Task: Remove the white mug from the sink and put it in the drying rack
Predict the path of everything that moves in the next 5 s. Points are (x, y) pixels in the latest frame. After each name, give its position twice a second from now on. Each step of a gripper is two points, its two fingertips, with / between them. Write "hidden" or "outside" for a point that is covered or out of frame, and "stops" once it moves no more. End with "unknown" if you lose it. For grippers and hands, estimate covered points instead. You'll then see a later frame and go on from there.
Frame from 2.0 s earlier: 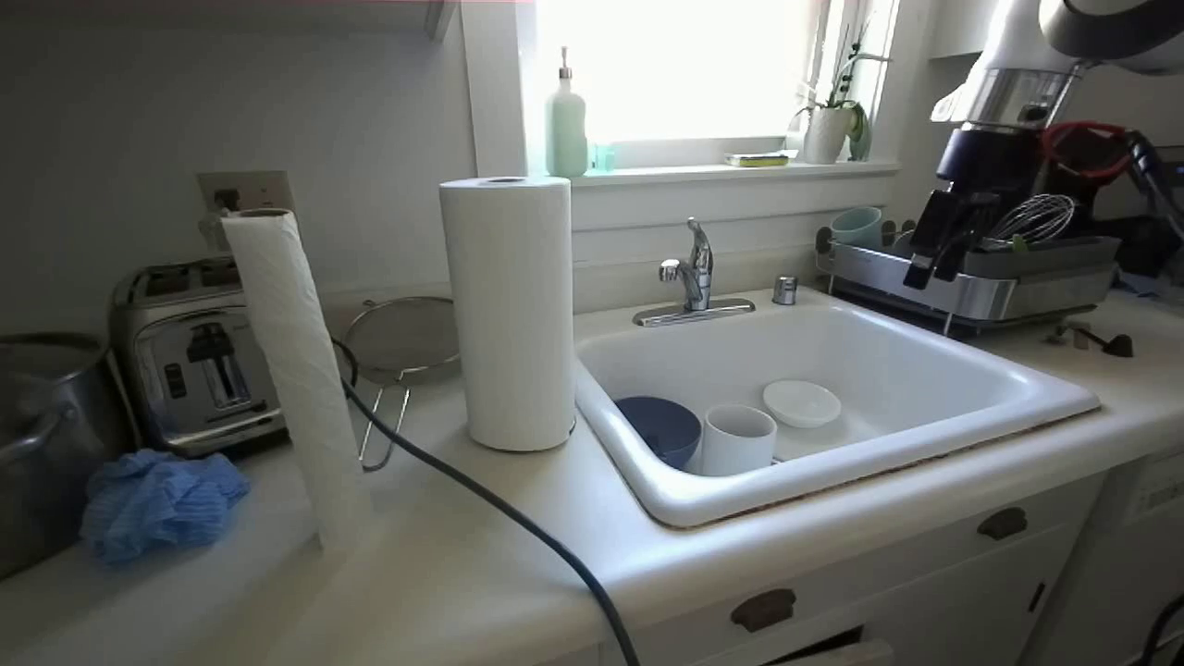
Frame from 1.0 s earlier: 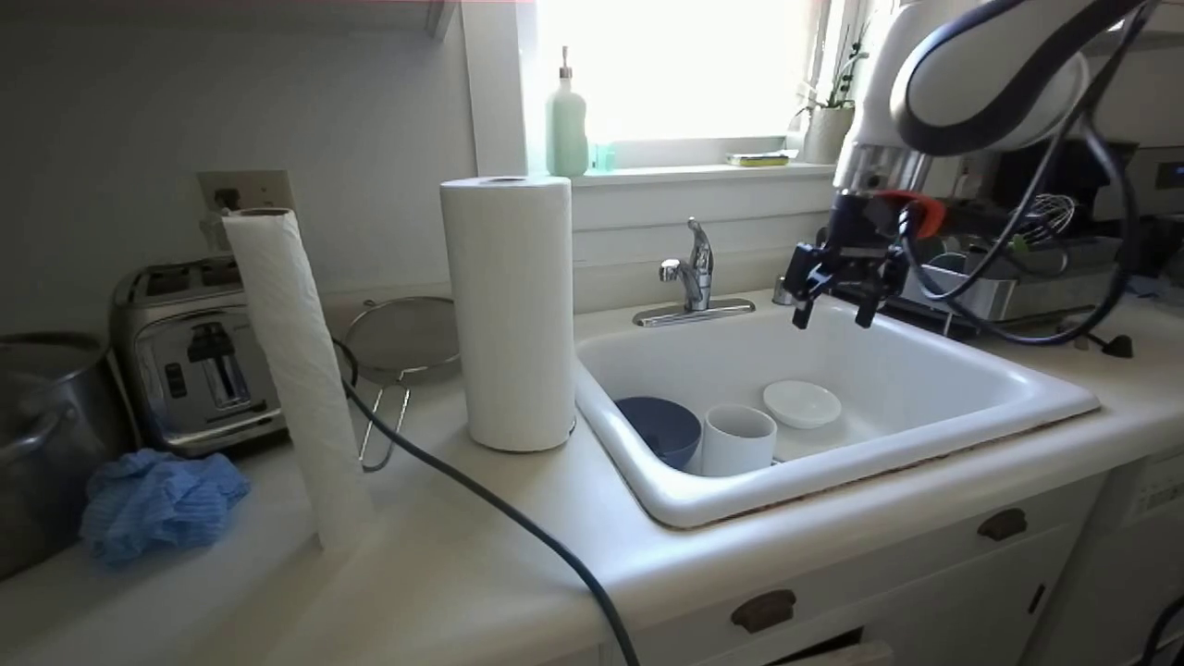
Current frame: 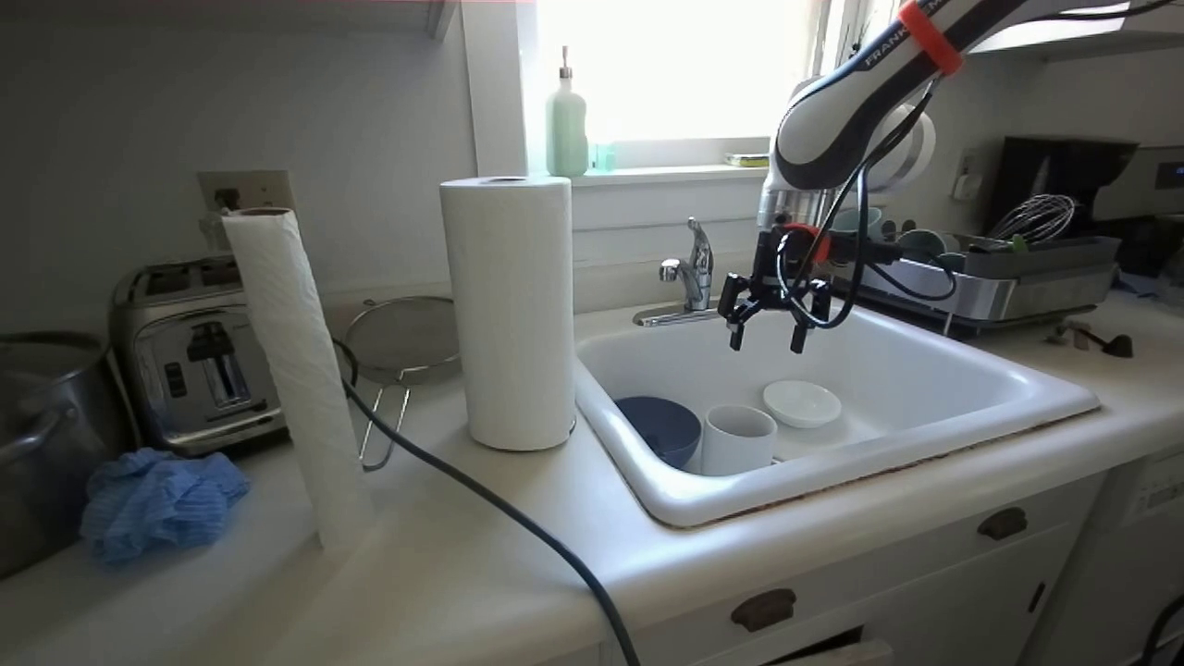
white mug: (738, 457) (738, 457) (738, 457) (738, 457) (738, 457) (738, 457) (738, 457) (736, 453) (737, 446) (754, 417) (779, 345)
gripper: (795, 354)/(738, 352) (782, 396)/(724, 392) (765, 409)/(709, 404) (759, 421)/(704, 416) (741, 431)/(708, 428) (729, 432)/(716, 430) (729, 432)/(717, 430) (730, 424)/(717, 422) (731, 420)/(718, 418) (750, 391)/(737, 390) (780, 324)/(767, 323)

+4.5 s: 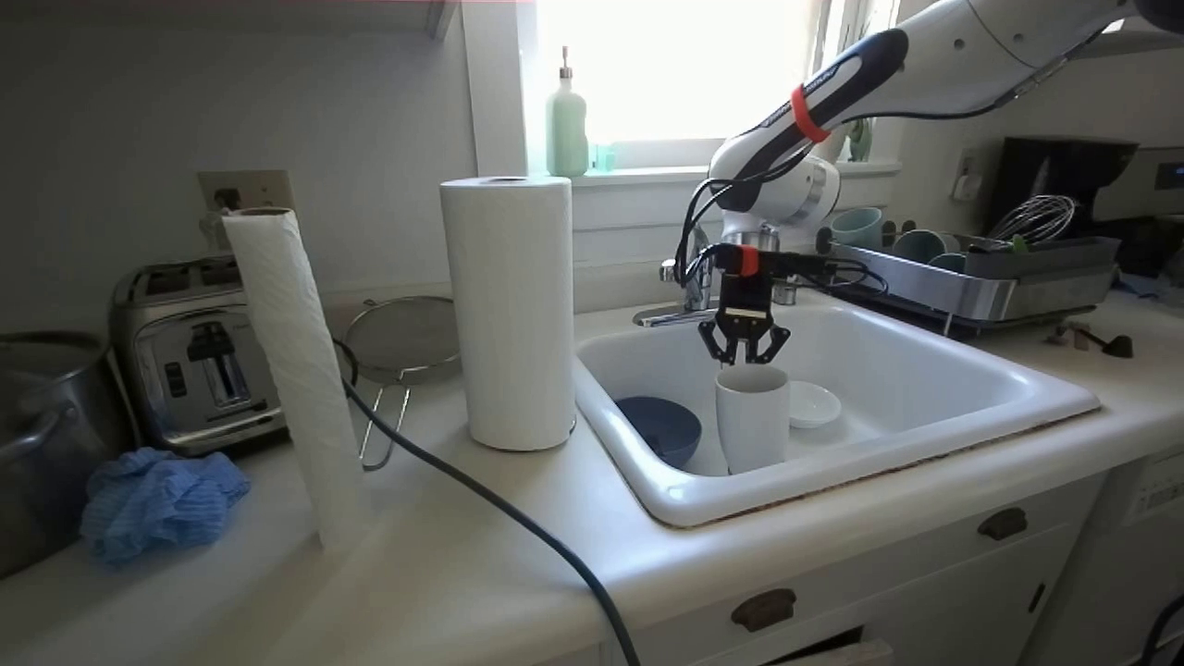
white mug: (753, 422) (777, 350) (801, 278) (833, 225) (864, 172) (889, 161) (896, 155) (906, 160) (919, 174) (922, 199) (924, 216)
gripper: (748, 395)/(735, 394) (779, 329)/(765, 328) (801, 257)/(788, 254) (838, 193)/(825, 191) (886, 154)/(874, 151) (922, 142)/(911, 140) (924, 136)/(916, 132) (939, 138)/(933, 134) (951, 153)/(946, 149) (951, 181)/(946, 176) (957, 192)/(952, 187)

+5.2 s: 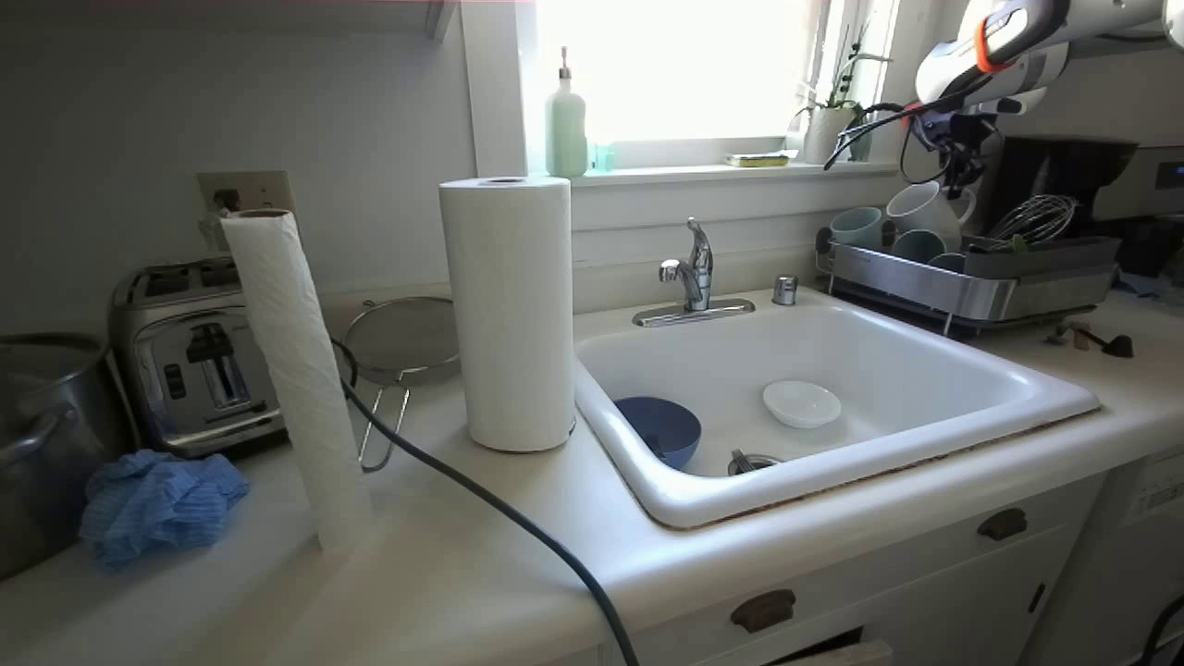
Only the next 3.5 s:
gripper: (954, 197)/(950, 192) (932, 213)/(927, 208) (923, 213)/(918, 208) (920, 212)/(909, 203) (915, 209)/(900, 197) (886, 192)/(855, 174) (880, 171)/(834, 160) (897, 169)/(833, 165)

